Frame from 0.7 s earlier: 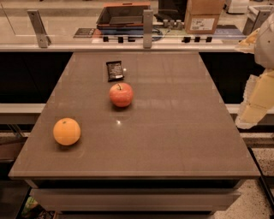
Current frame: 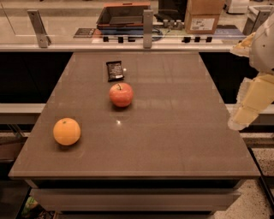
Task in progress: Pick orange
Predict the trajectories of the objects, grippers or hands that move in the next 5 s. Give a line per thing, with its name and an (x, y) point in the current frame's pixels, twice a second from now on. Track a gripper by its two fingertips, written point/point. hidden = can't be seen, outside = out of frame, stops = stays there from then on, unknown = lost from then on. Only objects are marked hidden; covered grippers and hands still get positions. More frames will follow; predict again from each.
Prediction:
robot gripper: (231, 51)/(230, 126) (216, 59)/(208, 131) (195, 67)/(179, 135) (170, 75)/(148, 139) (149, 82)/(123, 147) (136, 86)/(109, 153) (130, 89)/(102, 153) (120, 93)/(93, 155) (106, 97)/(79, 158) (93, 100)/(67, 160) (84, 103)/(60, 158)

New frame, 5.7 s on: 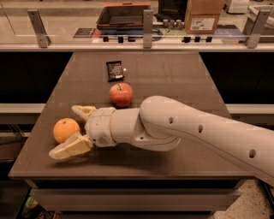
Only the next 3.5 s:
orange: (67, 132) (66, 132) (65, 133) (64, 133) (63, 130) (68, 117) (68, 104) (65, 96)
robot gripper: (72, 107)/(50, 154) (68, 112)/(49, 150) (63, 116)/(49, 146) (60, 118)/(48, 143) (59, 115)/(48, 140) (63, 102)/(53, 127) (63, 89)/(53, 116) (59, 80)/(50, 110)

